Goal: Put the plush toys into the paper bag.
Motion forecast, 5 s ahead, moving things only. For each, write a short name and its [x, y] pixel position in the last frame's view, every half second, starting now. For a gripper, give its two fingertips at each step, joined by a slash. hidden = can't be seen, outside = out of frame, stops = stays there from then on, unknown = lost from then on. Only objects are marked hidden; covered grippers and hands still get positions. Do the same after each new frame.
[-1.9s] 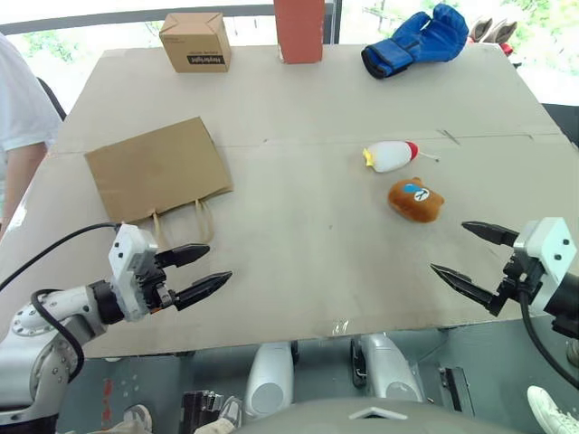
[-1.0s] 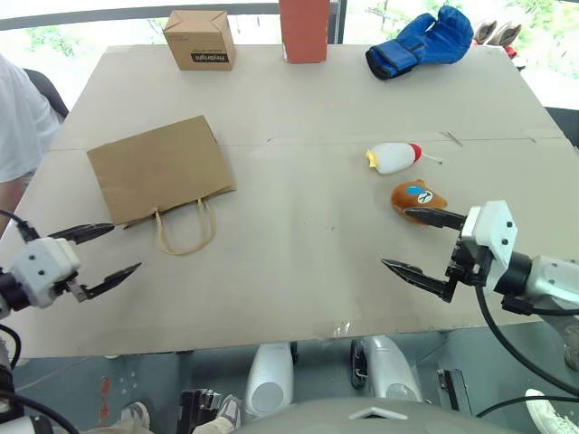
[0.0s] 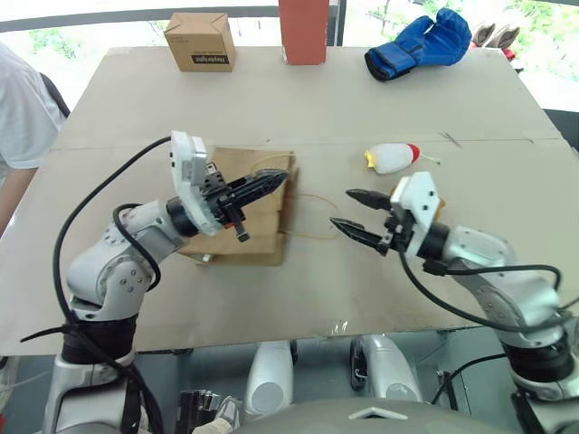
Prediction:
brown paper bag: [237, 206] [239, 199] [240, 191] [240, 191] [233, 188] [235, 188] [238, 189] [239, 187] [240, 186] [240, 185] [233, 190]
brown bear plush toy: [414, 200] [414, 200] [414, 200] [414, 200] [414, 200] [366, 171] [306, 169] [286, 179] [266, 190] [261, 192] hidden
white, red and yellow plush toy: [389, 156] [389, 156] [389, 156] [389, 156] [389, 156] [389, 156] [387, 157] [384, 158] [381, 160] [354, 172] hidden
left gripper: [286, 172]/[288, 175] [273, 139]/[275, 142] [261, 106]/[263, 110] [258, 118]/[259, 121] [259, 123]/[261, 126] [266, 129]/[268, 132] [267, 128]/[268, 131] [260, 127]/[260, 130] [252, 125]/[253, 129] [248, 126]/[250, 128] [278, 126]/[280, 129]
right gripper: [346, 192]/[329, 219] [307, 198]/[296, 219] [268, 205]/[262, 219] [285, 203]/[282, 215] [370, 193]/[367, 209] [364, 164]/[359, 183] [334, 157]/[329, 175] [355, 155]/[350, 172] [377, 152]/[372, 169] [361, 163]/[355, 175] [264, 174]/[259, 186]

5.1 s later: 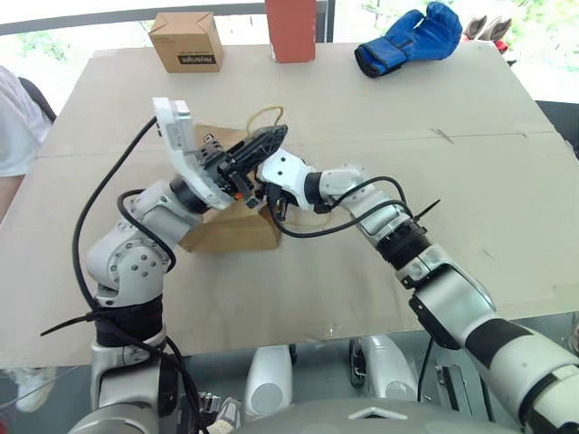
brown paper bag: [232, 192] [236, 208] [251, 195] [254, 194] [251, 192] [279, 165] [299, 171] [303, 169] [310, 166] [322, 162] [329, 159]
brown bear plush toy: hidden [266, 199] hidden hidden hidden [284, 164] hidden [303, 182] hidden hidden hidden
white, red and yellow plush toy: hidden hidden [278, 178] [276, 180] [266, 177] [295, 144] [312, 148] [316, 149] [324, 147] [334, 144] [339, 142]
left gripper: [286, 126]/[288, 129] [262, 131]/[264, 134] [233, 106]/[235, 111] [231, 115]/[233, 119] [227, 107]/[229, 111] [223, 81]/[225, 85] [252, 121]/[256, 128] [239, 164]/[246, 182] [250, 177]/[262, 200] [258, 165]/[276, 186] [275, 155]/[296, 176]
right gripper: [241, 176]/[237, 188] [276, 188]/[273, 218] [309, 211]/[306, 219] [312, 173]/[310, 175] [313, 135]/[312, 136] [321, 91]/[312, 98] [323, 158]/[307, 169] [311, 190]/[305, 198] [308, 199]/[307, 207] [321, 199]/[321, 206] [328, 190]/[327, 196]

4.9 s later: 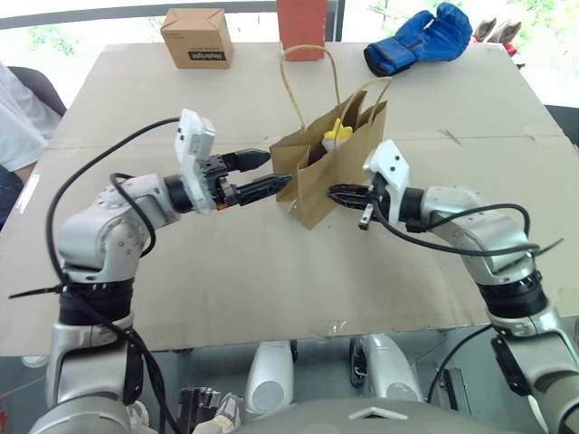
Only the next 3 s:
brown paper bag: [328, 159] [333, 157] [338, 155] [337, 151] [334, 148] [304, 160] [296, 162]
left gripper: [271, 156]/[292, 177] [289, 153]/[312, 173] [307, 151]/[331, 169] [296, 148]/[316, 166] [294, 146]/[299, 147] [249, 169]/[257, 175] [201, 199]/[219, 220]
right gripper: [327, 188]/[327, 194] [328, 198]/[327, 205] [329, 208]/[327, 215] [359, 199]/[355, 207] [381, 175]/[366, 196] [409, 160]/[380, 204] [451, 170]/[419, 212]

